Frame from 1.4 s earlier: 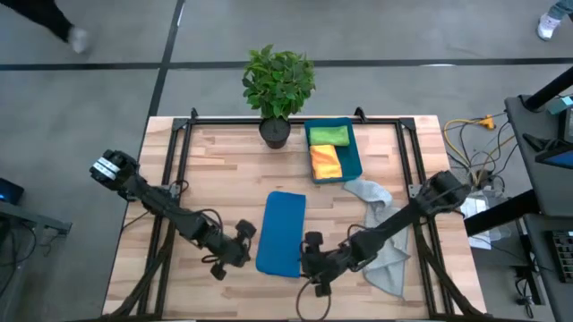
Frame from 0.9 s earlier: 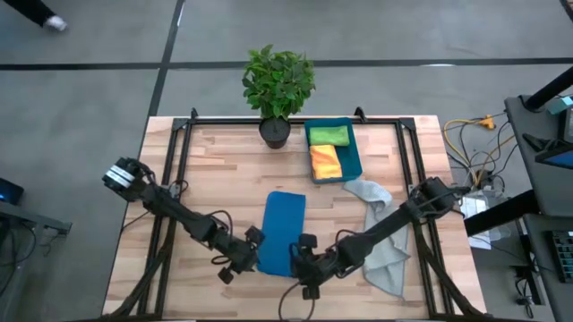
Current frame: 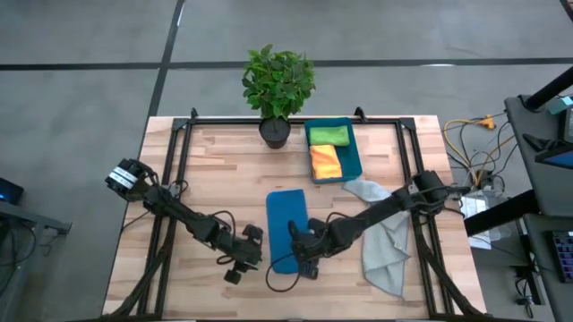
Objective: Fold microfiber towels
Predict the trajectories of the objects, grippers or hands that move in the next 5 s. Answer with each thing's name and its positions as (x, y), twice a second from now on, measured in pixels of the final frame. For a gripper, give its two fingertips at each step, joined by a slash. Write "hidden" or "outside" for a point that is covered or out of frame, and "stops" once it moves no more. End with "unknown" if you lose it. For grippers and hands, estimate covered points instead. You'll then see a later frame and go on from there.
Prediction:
blue microfiber towel: (289, 231) (290, 231) (291, 231) (292, 231) (297, 239) (303, 250) (303, 250) (303, 249) (303, 252) (301, 253) (300, 249)
robot's left gripper: (261, 261)/(257, 268) (275, 261)/(272, 269) (290, 272)/(288, 280) (280, 267)/(280, 268) (288, 276)/(288, 276) (291, 272)/(291, 272) (293, 265)/(295, 276) (304, 274)/(307, 285) (300, 286)/(300, 288) (293, 272)/(293, 272) (288, 242)/(288, 242)
robot's right gripper: (302, 255)/(303, 251) (310, 272)/(309, 267) (319, 273)/(314, 262) (318, 269)/(317, 267) (322, 279)/(322, 279) (315, 273)/(315, 273) (315, 270)/(315, 270) (314, 267)/(314, 267) (317, 267)/(317, 267) (318, 261)/(318, 261) (312, 237)/(312, 237)

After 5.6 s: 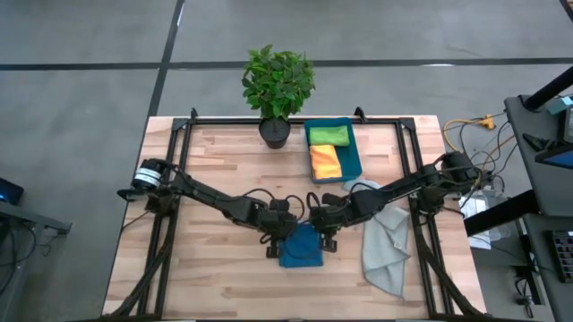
blue microfiber towel: (300, 244) (301, 241) (301, 241) (301, 241) (304, 244) (313, 193) (322, 148) (321, 122) (322, 125) (325, 134) (326, 136)
robot's left gripper: (290, 235)/(290, 236) (290, 214)/(291, 224) (276, 231)/(276, 241) (272, 242)/(274, 252) (271, 246)/(272, 256) (270, 245)/(270, 256) (266, 237)/(267, 248) (268, 231)/(271, 241) (268, 227)/(272, 236) stops
robot's right gripper: (317, 228)/(317, 228) (314, 220)/(315, 213) (313, 265)/(310, 253) (315, 259)/(313, 248) (316, 250)/(315, 250) (323, 191)/(323, 191) (334, 142)/(334, 142) (330, 107)/(330, 107) (329, 122)/(329, 122) (333, 145)/(333, 145) (341, 145)/(341, 145)

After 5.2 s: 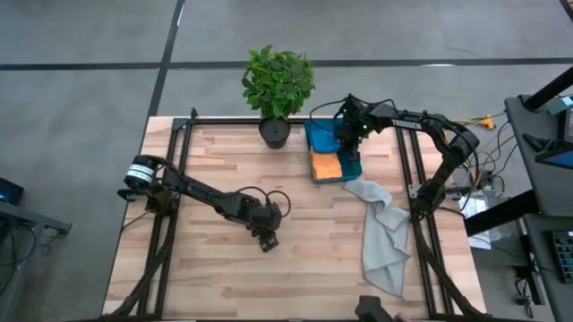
light gray microfiber towel: (383, 235) (383, 235) (383, 235) (383, 235) (383, 235) (383, 235) (383, 235) (383, 235) (383, 242) (382, 252) (380, 257)
robot's left gripper: (268, 227)/(272, 236) (268, 227)/(272, 236) (268, 227)/(273, 236) (270, 226)/(274, 235) (283, 221)/(286, 230) (286, 221)/(289, 231) (286, 222)/(289, 232) (285, 229)/(286, 239) (279, 233)/(281, 242) (315, 235)/(312, 246) (349, 226)/(345, 240)
robot's right gripper: (340, 149)/(340, 147) (330, 138)/(331, 131) (319, 148)/(320, 146) (343, 154)/(344, 152) (358, 196)/(360, 195) (366, 230)/(367, 228) (400, 254)/(403, 253) (400, 254)/(408, 249) (405, 259)/(405, 258) (399, 245)/(399, 245) (380, 258)/(380, 258)

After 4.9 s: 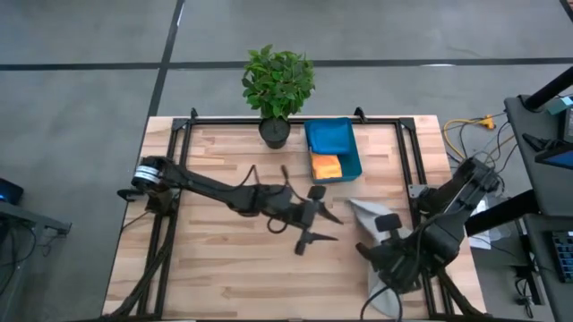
light gray microfiber towel: (381, 255) (375, 266) (363, 270) (351, 267) (344, 263) (327, 246) (297, 215) (291, 241) (294, 287) (282, 288) (278, 264)
robot's left gripper: (341, 224)/(337, 238) (362, 242)/(357, 254) (355, 235)/(351, 248) (340, 233)/(339, 243) (320, 240)/(319, 240) (287, 215)/(287, 215) (242, 191)/(242, 191) (230, 247)/(230, 247) (243, 302)/(243, 302) (227, 264)/(227, 264) (231, 225)/(231, 225)
robot's right gripper: (384, 256)/(384, 256) (373, 257)/(373, 257) (366, 249)/(366, 249) (361, 242)/(361, 242) (361, 240)/(361, 240) (354, 228)/(354, 228) (344, 202)/(344, 202) (349, 249)/(349, 248) (346, 306)/(346, 306) (348, 268)/(348, 268) (326, 242)/(326, 242)

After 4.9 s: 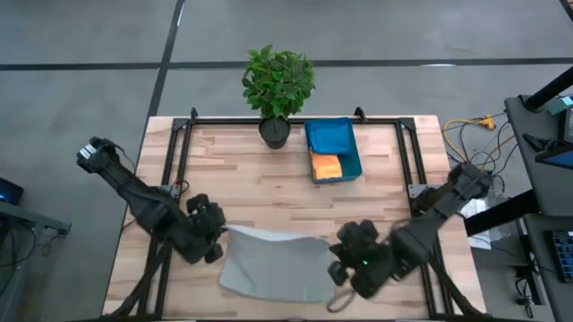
light gray microfiber towel: (278, 266) (279, 257) (279, 248) (279, 239) (280, 238) (280, 237) (280, 237) (280, 238) (280, 240) (278, 247) (277, 253)
robot's left gripper: (228, 227)/(228, 227) (233, 209)/(233, 209) (239, 196)/(239, 196) (240, 187)/(241, 189) (248, 187)/(248, 198) (221, 251)/(213, 262) (219, 269)/(211, 279) (221, 270)/(219, 273) (224, 271)/(224, 271) (220, 277)/(220, 277) (208, 295)/(208, 295)
robot's right gripper: (331, 247)/(331, 247) (323, 219)/(323, 219) (334, 200)/(334, 200) (339, 197)/(341, 197) (325, 206)/(331, 201) (329, 272)/(331, 262) (329, 282)/(330, 274) (327, 287)/(328, 279) (330, 298)/(328, 285) (333, 295)/(333, 294) (335, 304)/(335, 304)

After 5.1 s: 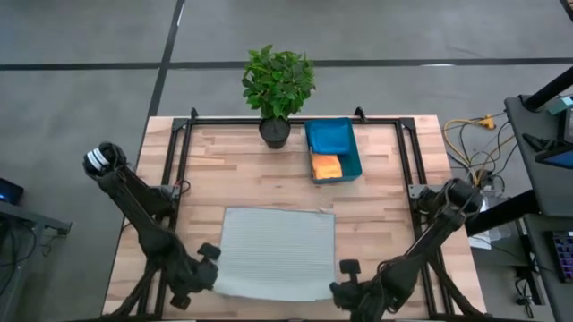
light gray microfiber towel: (277, 254) (279, 245) (279, 241) (278, 237) (278, 235) (278, 233) (278, 231) (279, 234) (280, 240) (282, 247) (280, 250)
robot's left gripper: (211, 290)/(211, 290) (218, 255)/(218, 255) (220, 235)/(220, 235) (222, 221)/(222, 221) (225, 213)/(225, 213) (225, 209)/(225, 209) (223, 207)/(223, 207) (227, 210)/(228, 217) (228, 233)/(228, 233) (245, 281)/(245, 281) (255, 271)/(255, 271)
robot's right gripper: (335, 298)/(335, 298) (338, 263)/(338, 263) (334, 244)/(334, 244) (333, 229)/(333, 229) (331, 219)/(331, 219) (332, 217)/(332, 217) (333, 213)/(333, 213) (323, 204)/(328, 199) (311, 227)/(312, 227) (303, 214)/(303, 214) (289, 232)/(289, 231)

